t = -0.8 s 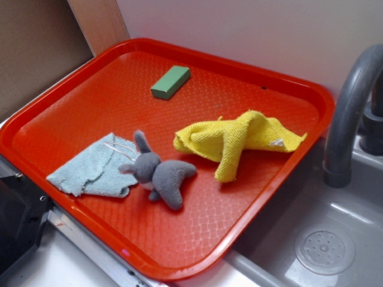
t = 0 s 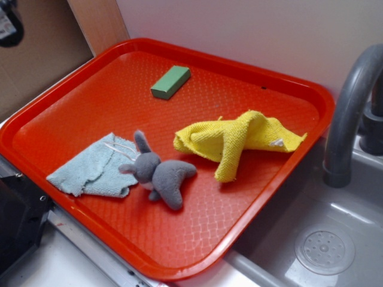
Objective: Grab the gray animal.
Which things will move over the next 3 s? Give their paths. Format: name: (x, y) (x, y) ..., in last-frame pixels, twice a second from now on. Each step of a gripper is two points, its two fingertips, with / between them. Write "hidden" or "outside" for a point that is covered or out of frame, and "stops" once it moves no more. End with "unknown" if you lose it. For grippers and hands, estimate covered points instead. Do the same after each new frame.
gray plush bunny: (159, 174) (159, 174) (155, 170) (151, 166) (141, 152) (125, 123) (115, 105)
robot's right gripper: (29, 7)/(34, 30) (132, 62)/(122, 100) (169, 123)/(156, 164) (167, 162)/(154, 203) (162, 174)/(152, 210) (150, 157)/(145, 187) (115, 74)/(129, 98)

